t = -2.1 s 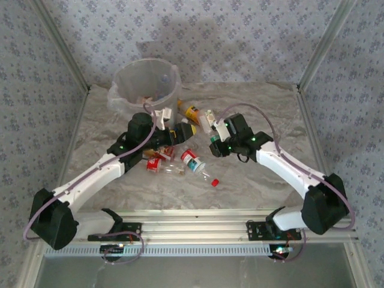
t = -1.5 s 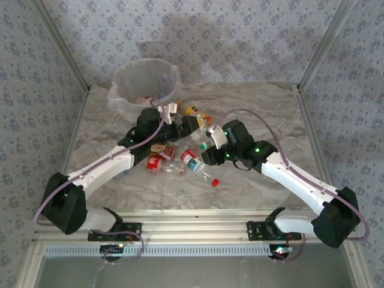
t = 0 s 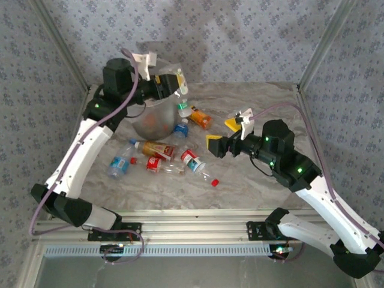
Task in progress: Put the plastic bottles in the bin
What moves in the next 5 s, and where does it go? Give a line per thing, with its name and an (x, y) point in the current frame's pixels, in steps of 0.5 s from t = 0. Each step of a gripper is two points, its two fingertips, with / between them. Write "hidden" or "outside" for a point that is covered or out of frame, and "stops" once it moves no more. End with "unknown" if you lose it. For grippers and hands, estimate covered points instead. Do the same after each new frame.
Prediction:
clear bottle with white and green label: (177, 87) (153, 66) (149, 75) (148, 91) (152, 91) stops
blue label bottle with white cap: (179, 133) (179, 133) (179, 133) (179, 133) (179, 133) (179, 133) (179, 133) (179, 133) (180, 131) (185, 130) (187, 130)
robot's left gripper: (170, 80)/(179, 79) (143, 59)/(154, 56) (140, 68)/(149, 61) (138, 93)/(149, 81) (130, 81)/(146, 69) (135, 97)/(153, 95) (151, 125)/(166, 131) (159, 136)/(172, 145) (161, 137)/(173, 145) (162, 137)/(175, 142) (172, 134)/(185, 131)
robot's right gripper: (207, 136)/(225, 123) (210, 134)/(228, 122) (212, 136)/(231, 124) (211, 134)/(232, 125) (211, 134)/(230, 128) (200, 136)/(218, 133) (180, 130)/(198, 136) (174, 134)/(190, 141) (175, 137)/(188, 143) (183, 137)/(193, 141) (188, 138)/(198, 138)

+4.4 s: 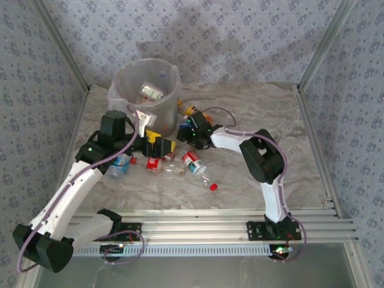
blue label bottle with white cap: (184, 130) (186, 130) (188, 131) (189, 132) (188, 125) (160, 88) (148, 85) (145, 90) (146, 106) stops
robot's left gripper: (161, 137)/(174, 144) (170, 136)/(183, 134) (181, 135)/(193, 129) (186, 129)/(194, 125) (183, 116)/(190, 112) (152, 79)/(160, 73) (130, 74)/(137, 65) (131, 82)/(141, 70) (123, 79)/(138, 68) (128, 105)/(146, 103) (130, 140)/(148, 141)
robot's right gripper: (180, 137)/(191, 141) (187, 137)/(197, 137) (189, 142)/(197, 139) (187, 147)/(196, 144) (187, 149)/(201, 143) (195, 142)/(210, 133) (201, 142)/(217, 133) (202, 141)/(219, 133) (203, 142)/(220, 135) (196, 155)/(209, 147) (180, 168)/(191, 157)

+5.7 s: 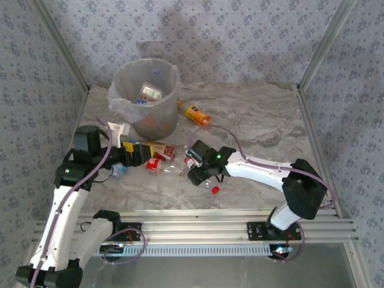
water bottle with red and teal label: (198, 169) (198, 169) (200, 167) (199, 157) (199, 149) (198, 136) (172, 98) (149, 82) (139, 80) (142, 87) (144, 93)
robot's left gripper: (138, 147)/(153, 149) (152, 150)/(164, 153) (163, 151)/(177, 153) (179, 149)/(192, 145) (192, 141)/(200, 136) (195, 127)/(201, 124) (163, 86)/(170, 81) (127, 72)/(131, 62) (123, 77)/(128, 65) (118, 83)/(128, 67) (113, 85)/(130, 76)
robot's right gripper: (194, 177)/(208, 165) (199, 183)/(214, 173) (201, 179)/(213, 173) (201, 163)/(212, 159) (197, 163)/(206, 159) (195, 158)/(208, 153) (203, 142)/(219, 135) (209, 139)/(226, 133) (212, 140)/(230, 134) (213, 138)/(232, 134) (210, 142)/(229, 138)

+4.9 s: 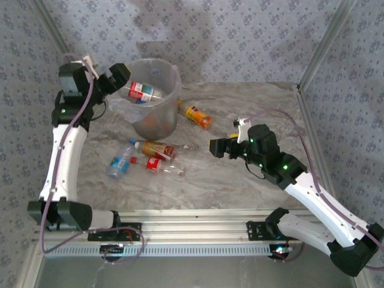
orange juice bottle: (196, 115) (196, 115) (196, 115) (196, 115) (195, 115) (194, 114) (206, 119) (208, 124) (204, 120) (200, 117) (197, 113)
robot's left gripper: (110, 81)/(126, 69) (146, 118)/(163, 122) (156, 134)/(176, 142) (164, 136)/(186, 145) (167, 140)/(189, 148) (170, 142)/(192, 150) (173, 142)/(194, 148) (181, 138)/(198, 136) (194, 128)/(206, 122) (197, 126)/(204, 122) (189, 106)/(195, 102)
robot's right gripper: (211, 141)/(230, 137) (206, 145)/(223, 139) (204, 131)/(219, 124) (199, 125)/(213, 118) (198, 124)/(212, 117) (201, 126)/(210, 120) (211, 133)/(221, 129) (212, 143)/(223, 140) (207, 148)/(217, 145) (205, 150)/(215, 146) (204, 146)/(219, 139)

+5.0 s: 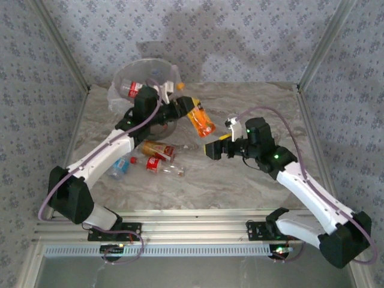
orange juice bottle: (197, 113) (162, 78) (148, 67) (150, 74) (151, 80) stops
cola bottle with red label: (159, 166) (159, 166) (159, 166) (159, 166) (159, 166) (159, 166) (159, 166) (159, 166) (159, 166) (163, 152) (166, 143)
robot's left gripper: (189, 107)/(195, 103) (148, 62)/(154, 56) (133, 65)/(138, 56) (133, 75)/(141, 61) (120, 70)/(133, 55) (126, 113)/(144, 107) (127, 149)/(145, 145) (128, 156)/(146, 153) (128, 157)/(146, 153) (132, 153)/(148, 149) (145, 148)/(158, 141)
robot's right gripper: (204, 146)/(219, 140) (210, 142)/(226, 134) (212, 143)/(229, 135) (214, 143)/(231, 136) (214, 143)/(231, 136) (201, 150)/(216, 141) (179, 172)/(191, 158) (168, 175)/(178, 160) (171, 181)/(177, 167) (176, 179)/(181, 168) (174, 162)/(181, 154)

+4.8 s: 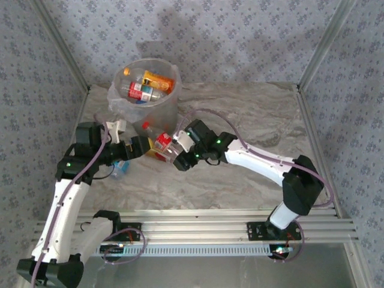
cola bottle with red label: (166, 144) (165, 141) (165, 137) (162, 128) (146, 98) (135, 80) (134, 79) (136, 87) (136, 90) stops
robot's left gripper: (137, 148)/(151, 143) (154, 144)/(165, 137) (158, 138)/(165, 131) (159, 135)/(164, 130) (142, 101)/(147, 95) (129, 83)/(132, 75) (127, 83)/(132, 73) (119, 97)/(128, 80) (115, 111)/(130, 97) (126, 140)/(144, 138) (133, 148)/(150, 151)
robot's right gripper: (176, 164)/(184, 155) (170, 159)/(177, 151) (170, 160)/(178, 153) (170, 160)/(181, 151) (179, 153)/(191, 140) (189, 151)/(203, 138) (194, 151)/(208, 139) (195, 150)/(209, 138) (195, 150)/(209, 139) (182, 162)/(195, 150) (166, 166)/(178, 151)

